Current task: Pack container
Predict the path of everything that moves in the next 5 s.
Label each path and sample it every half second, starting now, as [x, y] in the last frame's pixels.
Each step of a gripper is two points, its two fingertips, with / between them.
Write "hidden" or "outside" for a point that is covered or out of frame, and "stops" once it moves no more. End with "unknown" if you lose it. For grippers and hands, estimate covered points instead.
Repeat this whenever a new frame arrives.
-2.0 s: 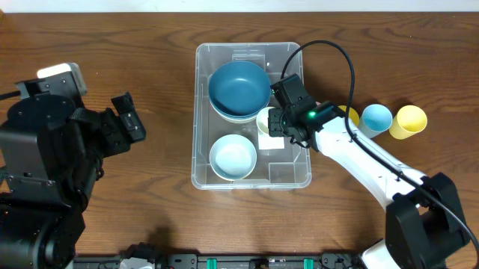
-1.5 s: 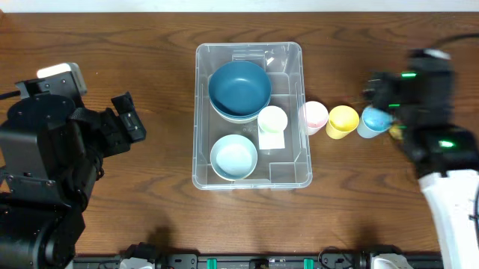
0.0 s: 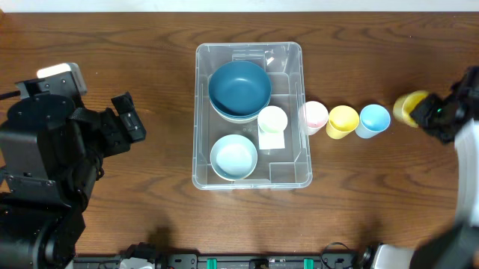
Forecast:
yellow cup: [412, 108] [319, 106] [292, 110] [282, 115] [272, 120] [272, 120] [272, 120] [272, 120] [272, 120] [272, 120] hidden
light blue cup: [373, 121] hidden hidden hidden [373, 121] [371, 109] [368, 98] [365, 86] [309, 104] [274, 117] [273, 119]
robot's right gripper: [419, 118]/[419, 118] [332, 96]/[332, 96] [282, 111]/[282, 111] [281, 112]/[292, 113] [384, 77]/[405, 91] [383, 106]/[401, 122] [386, 126]/[386, 126] [384, 91]/[384, 91] [299, 117]/[299, 117] [289, 110]/[292, 110] [313, 92]/[339, 99]

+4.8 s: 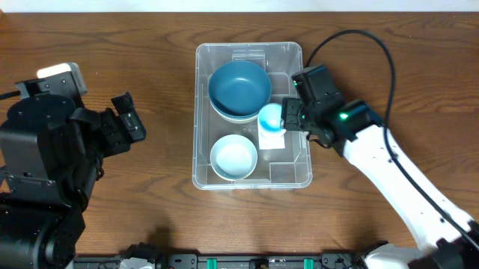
pale green cup: [272, 121] [272, 121] [272, 121] [272, 121] [272, 121] [271, 125] [270, 131] stops
yellow cup: hidden [342, 122] [342, 122] [342, 122] [329, 114] [294, 110] [272, 124] stops
pink cup: hidden [314, 118] [314, 118] [314, 118] [314, 118] [314, 118] hidden hidden [313, 118] [318, 119] [301, 115]
robot's right gripper: [283, 110]/[306, 113] [366, 93]/[391, 107] [342, 118]/[365, 130] [351, 125]/[354, 126] [361, 105]/[361, 105] [296, 111]/[296, 111] [281, 118]/[292, 118] [345, 95]/[372, 106] [322, 118]/[344, 126] [331, 128]/[332, 128] [332, 93]/[332, 93]

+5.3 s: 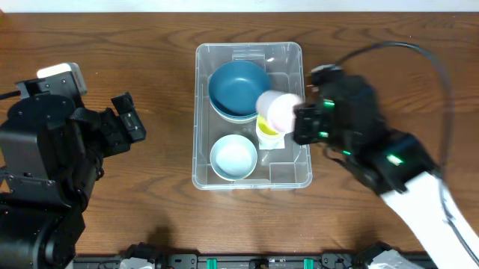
pink cup: [281, 111] [270, 121] stops
robot's left gripper: [76, 102]/[134, 91] [76, 102]/[134, 91] [76, 102]/[134, 91] [76, 102]/[134, 91] [76, 102]/[134, 91] [76, 102]/[134, 91] [76, 102]/[134, 91] [76, 102]/[134, 91] [76, 104]/[134, 92] [98, 111]/[146, 100] [121, 153]/[162, 145]
robot's right gripper: [296, 108]/[296, 108] [274, 121]/[296, 120] [280, 106]/[322, 102] [336, 118]/[387, 111] [381, 142]/[429, 151] [348, 160]/[386, 164] [341, 162]/[377, 163] stops

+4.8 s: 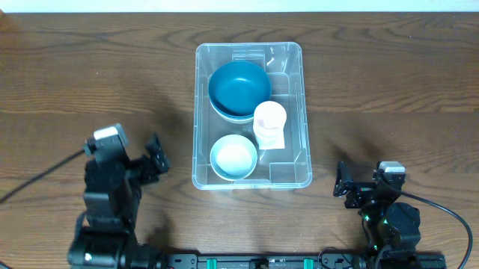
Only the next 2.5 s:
robot's left gripper: [116, 138]/[158, 130] [125, 164]/[163, 157] [132, 170]/[169, 164] stops

